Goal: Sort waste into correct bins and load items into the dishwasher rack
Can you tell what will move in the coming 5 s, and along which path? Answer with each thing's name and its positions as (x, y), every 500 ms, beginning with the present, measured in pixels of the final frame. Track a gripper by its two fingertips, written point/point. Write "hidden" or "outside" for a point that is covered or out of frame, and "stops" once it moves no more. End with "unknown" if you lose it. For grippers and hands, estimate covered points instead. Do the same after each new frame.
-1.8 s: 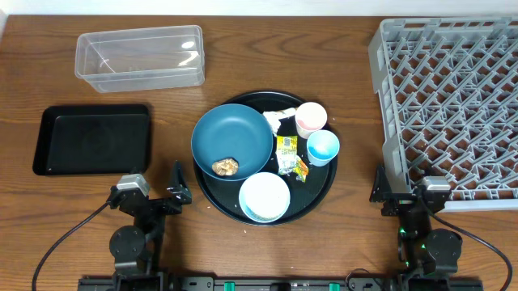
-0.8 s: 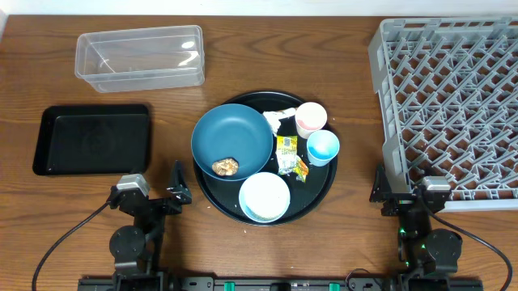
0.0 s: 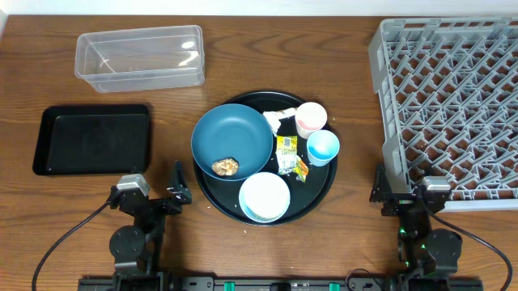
left gripper: (136, 166)/(176, 161) (136, 166)/(176, 161) (136, 166)/(176, 161) (152, 165)/(189, 163) (165, 165)/(199, 168) (175, 162)/(207, 166) (188, 160)/(214, 161) (206, 157)/(223, 156) (213, 140)/(223, 139) (213, 128)/(222, 126) (207, 130)/(218, 127)
right gripper: (380, 165)/(421, 168) (372, 164)/(408, 165) (379, 162)/(419, 164) (381, 164)/(424, 167) stops

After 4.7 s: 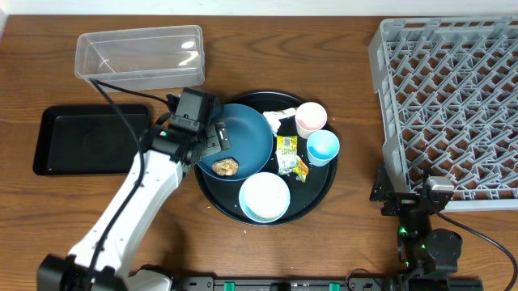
blue plate: (232, 141) (232, 141) (233, 141) (233, 141) (233, 142) (232, 140) (217, 128) (179, 113) (109, 96) (47, 112) (44, 129)
brown food scrap: (225, 167) (225, 167) (225, 167) (226, 167) (225, 167) (227, 166) (220, 150) (199, 123) (135, 100) (71, 120) (69, 141)
left gripper: (214, 125)/(224, 124) (203, 133)/(214, 130) (200, 135)/(209, 133) (200, 135)/(206, 135) (200, 136)/(204, 136) (199, 133)/(203, 132) (182, 123)/(186, 122) (145, 112)/(149, 111) (79, 106)/(83, 105) (29, 120)/(33, 118) (22, 123)/(26, 121)

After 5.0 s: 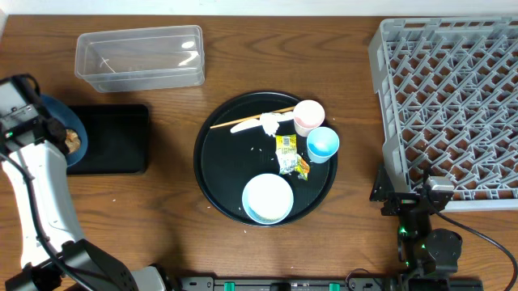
blue plate: (44, 129) (31, 126) (38, 124) (36, 125) (44, 124) (47, 127) (45, 120) (46, 124) (31, 100) (127, 79) (208, 102)
brown food scrap: (69, 141) hidden hidden hidden hidden hidden hidden hidden hidden (93, 125) (93, 125)
left gripper: (22, 123)/(26, 121) (10, 128)/(13, 129) (12, 131)/(16, 134) (9, 127)/(12, 130) (18, 123)/(21, 126) (19, 121)/(23, 124) (18, 114)/(21, 117) (19, 118)/(22, 121) (2, 107)/(5, 111) (99, 87)/(103, 86) (168, 118)/(172, 120)

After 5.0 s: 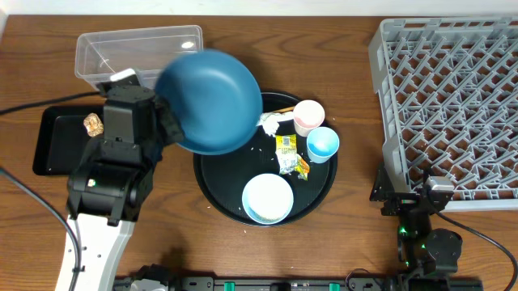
blue plate: (208, 102) (231, 112) (245, 117) (256, 127) (255, 126) (262, 130) (259, 133) (264, 133) (269, 133) (270, 132) (324, 106)
left gripper: (168, 118)/(172, 120) (187, 122)/(190, 125) (202, 119)/(205, 121) (213, 124)/(216, 126) (213, 124)/(216, 126) (218, 127)/(221, 128) (218, 129)/(221, 131) (221, 129)/(224, 131) (224, 129)/(228, 130) (225, 129)/(235, 127) (221, 131)/(233, 127)
right gripper: (381, 165)/(426, 168) (378, 166)/(416, 166) (370, 167)/(393, 160) (365, 155)/(384, 154) (344, 111)/(359, 118) (311, 117)/(317, 121) (308, 117)/(313, 115) (304, 123)/(309, 118) (301, 127)/(306, 121) (305, 125)/(308, 122) (356, 108)/(359, 106)

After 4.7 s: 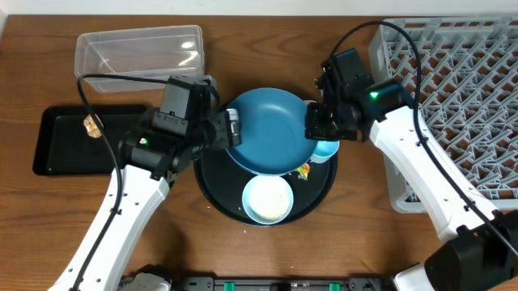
blue plate: (270, 131) (360, 90) (450, 49) hidden hidden hidden (516, 92) (513, 118) (511, 135) stops
left gripper: (225, 129)/(238, 126) (218, 131)/(230, 128) (210, 133)/(223, 130) (209, 133)/(221, 130) (208, 132)/(219, 129) (208, 130)/(219, 127) (209, 129)/(219, 126) (208, 130)/(219, 127) (208, 131)/(219, 127) stops
right gripper: (306, 124)/(308, 122) (389, 97)/(392, 95) (473, 70)/(476, 68) outside outside outside (515, 50)/(516, 39) (513, 52)/(516, 37) (511, 54)/(516, 36) (505, 52)/(515, 35) (441, 35)/(451, 19)

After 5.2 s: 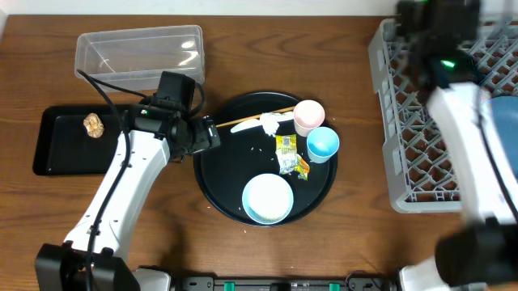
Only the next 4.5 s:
blue plate: (510, 135) (510, 137) (510, 138) (508, 137) (500, 124) (482, 84) (463, 44) (467, 37) (475, 38) (484, 40)
right gripper: (401, 24)/(409, 10) (444, 103)/(449, 81) (456, 122)/(460, 104) (465, 129)/(468, 117) (467, 113)/(469, 110) (462, 74)/(465, 72) (457, 35)/(460, 33) (469, 39)/(473, 37) (487, 53)/(490, 51) (504, 68)/(507, 66)

